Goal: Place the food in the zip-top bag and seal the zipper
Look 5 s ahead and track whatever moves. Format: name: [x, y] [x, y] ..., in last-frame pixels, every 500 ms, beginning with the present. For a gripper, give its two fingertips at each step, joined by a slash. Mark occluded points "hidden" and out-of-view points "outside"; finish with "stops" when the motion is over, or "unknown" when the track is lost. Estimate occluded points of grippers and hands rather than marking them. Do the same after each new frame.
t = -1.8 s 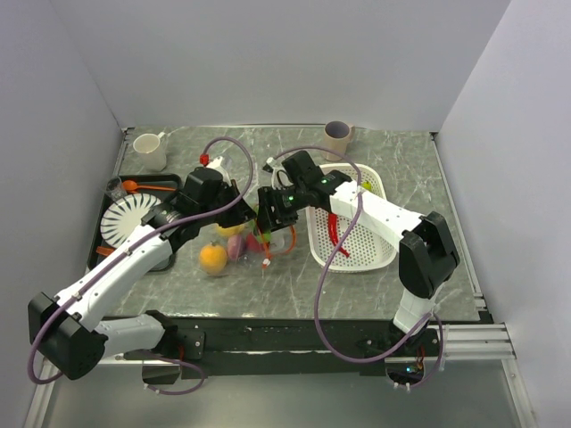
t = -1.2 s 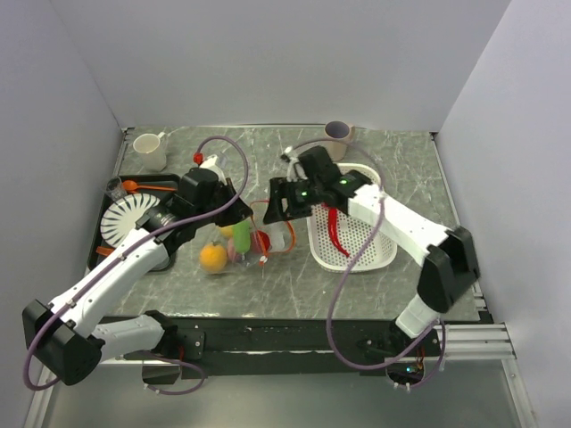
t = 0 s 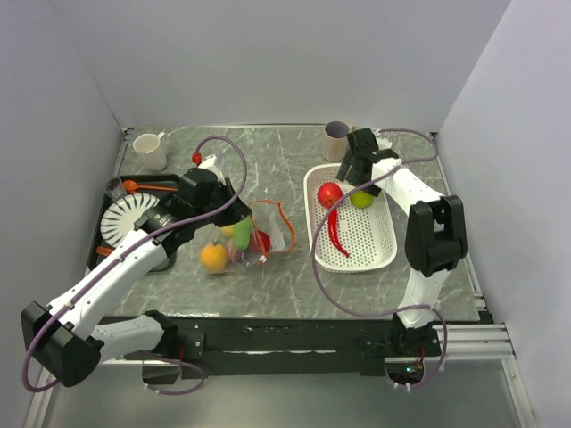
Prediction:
green pear: [361, 197] [361, 196] [361, 195] [360, 195] [353, 204] [337, 212] [329, 216] [330, 224] [331, 224] [331, 223] [331, 219]
red chili pepper: [335, 232] [335, 232] [335, 232] [335, 232] [335, 232] [335, 232] [335, 232] [351, 230] [357, 228] stops
robot's right gripper: [346, 181]/[369, 192] [351, 184]/[374, 195] [352, 187]/[373, 196] [355, 188]/[370, 195] [352, 197]/[367, 203] [336, 201]/[347, 205] [332, 205]/[341, 209] [331, 217]/[339, 219] [325, 224]/[342, 226] [322, 223]/[341, 224] [321, 220]/[345, 221]

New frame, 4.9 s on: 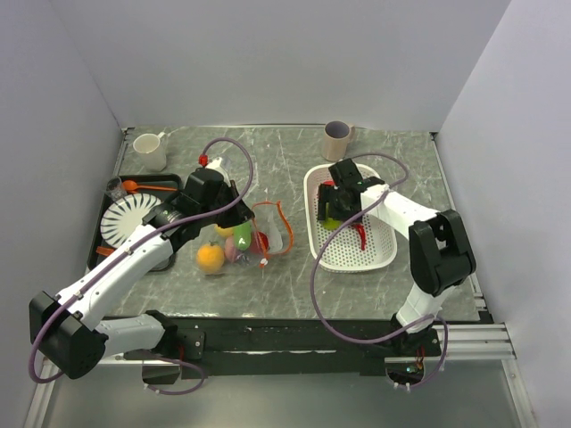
green pear: [331, 219] [327, 218] [329, 218] [330, 218] [315, 218] [290, 221] [272, 234] [268, 245] [267, 246] stops
robot's right gripper: [321, 221]/[345, 223] [317, 213]/[341, 214] [318, 217]/[341, 218] [318, 218]/[340, 218] [316, 204]/[339, 206] [280, 222]/[300, 220] [257, 220]/[279, 218] [274, 202]/[303, 198] [323, 187]/[351, 192] [321, 179]/[347, 183] [319, 193]/[345, 196]

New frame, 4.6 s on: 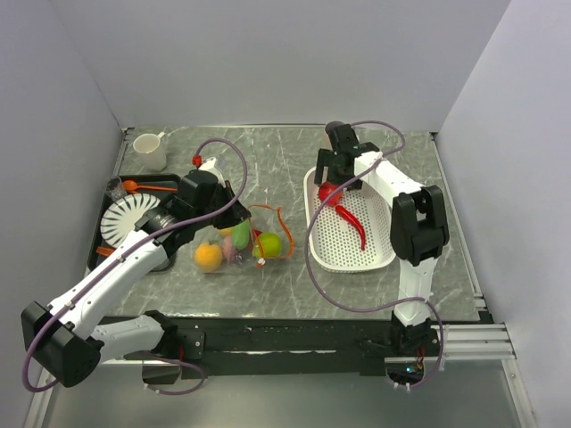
green pear: [267, 246] [263, 249] [261, 250] [261, 250] [260, 250] [258, 251] [258, 250] [255, 251] [251, 251] stops
red apple: [330, 193] [332, 194] [332, 195] [332, 196] [298, 221] [275, 234] [261, 222] [262, 230] [274, 237] [274, 236] [257, 228]
small dark red fruit: [254, 239] [253, 237] [253, 237] [253, 237] [253, 237] [252, 236] hidden hidden [249, 232] stops
robot's right gripper: [321, 185]/[347, 189] [319, 197]/[345, 200] [319, 196]/[341, 199] [322, 195]/[345, 199] [279, 225]/[300, 224] [261, 245]/[281, 242] [244, 225]/[265, 222] [248, 217]/[272, 213] [265, 225]/[278, 223] [285, 232]/[289, 232] [268, 232]/[272, 232]

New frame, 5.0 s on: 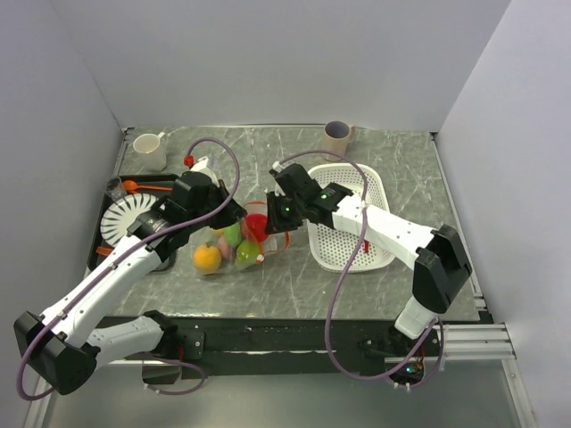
red apple: [256, 227] [251, 214] [252, 225] [257, 228] [259, 230] stops
red chili pepper: [359, 227] [359, 227] [359, 227] [359, 227] [359, 227] [359, 227] [359, 227] [355, 227] [350, 225] [348, 219] [328, 223]
yellow lemon: [219, 226] [204, 231] [214, 233] stops
robot's right gripper: [266, 232]/[270, 231] [252, 230]/[258, 229] [261, 221]/[272, 219] [299, 212]/[311, 211] [330, 216]/[346, 218] [338, 225]/[361, 228] [346, 235]/[368, 238] [348, 231]/[368, 234] [344, 232]/[355, 235] [348, 233]/[349, 233] [336, 222]/[339, 222]

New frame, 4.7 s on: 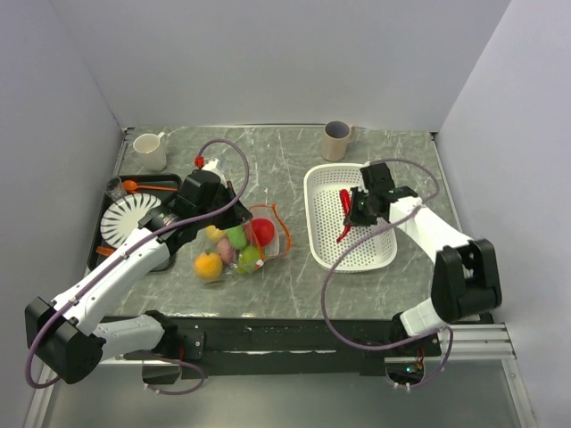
clear zip-top bag with orange zipper: [243, 241] [243, 241] [243, 241] [242, 241] [240, 242] [238, 241] [237, 239] [237, 240] [237, 240] [236, 240] [263, 219]
green pear: [250, 259] [250, 259] [250, 259] [250, 259] [250, 257] [246, 253] [240, 253] [239, 259] [239, 259] [236, 259] [267, 236]
red apple: [261, 232] [261, 232] [261, 233] [261, 233] [258, 232] [259, 230] [261, 232] [263, 240] [262, 239] [262, 242] [261, 212]
red chili pepper: [347, 216] [319, 226] [293, 235] [280, 233] [267, 226] [252, 224] [247, 229] [246, 236] [246, 236] [245, 237] [261, 210]
orange fruit: [208, 267] [208, 267] [208, 267] [208, 267] [208, 267] [206, 262] [203, 256] [203, 257] [202, 257] [201, 256] [263, 250]
purple sweet potato: [226, 251] [226, 251] [226, 251] [225, 252] [224, 252] [221, 248] [220, 243] [222, 245] [222, 245] [221, 245] [274, 213]
robot's right gripper: [347, 224]/[349, 224] [318, 231]/[320, 231] [297, 247]/[300, 246] [281, 238]/[284, 236] [264, 235]/[267, 234] [256, 227]/[259, 226] [245, 228]/[259, 223] [267, 221]/[284, 215] [277, 242]/[290, 238] [280, 245]/[280, 245] [260, 198]/[260, 198]

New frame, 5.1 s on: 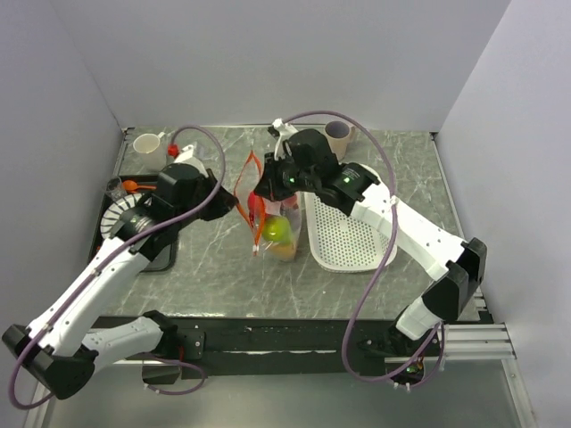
clear zip-top bag with orange zipper: [271, 212] [250, 223] [237, 233] [242, 230] [243, 230] [243, 230] [242, 230] [242, 229] [242, 229] stops
green pear: [277, 229] [250, 240] [237, 250] [240, 251] [240, 250] stops
red apple: [260, 203] [257, 220] [253, 230] [258, 232] stops
red chili pepper: [266, 202] [258, 211] [247, 224] [251, 217] stops
orange fruit: [282, 248] [239, 243] [214, 242] stops
robot's left gripper: [236, 199]/[236, 199] [232, 195]/[232, 195] [244, 213]/[254, 210] [229, 225]/[247, 216] [240, 263]/[245, 253] [243, 267]/[248, 256] [244, 271]/[249, 259] [250, 264]/[252, 255] [251, 259]/[251, 259] [250, 257]/[250, 257] [252, 254]/[252, 254]
robot's right gripper: [255, 191]/[255, 191] [253, 208]/[253, 208] [265, 223]/[265, 223] [272, 226]/[272, 226] [273, 226]/[273, 226] [273, 226]/[273, 226] [274, 225]/[274, 225] [273, 225]/[273, 225] [275, 228]/[275, 228] [281, 223]/[297, 225] [257, 253]/[267, 257]

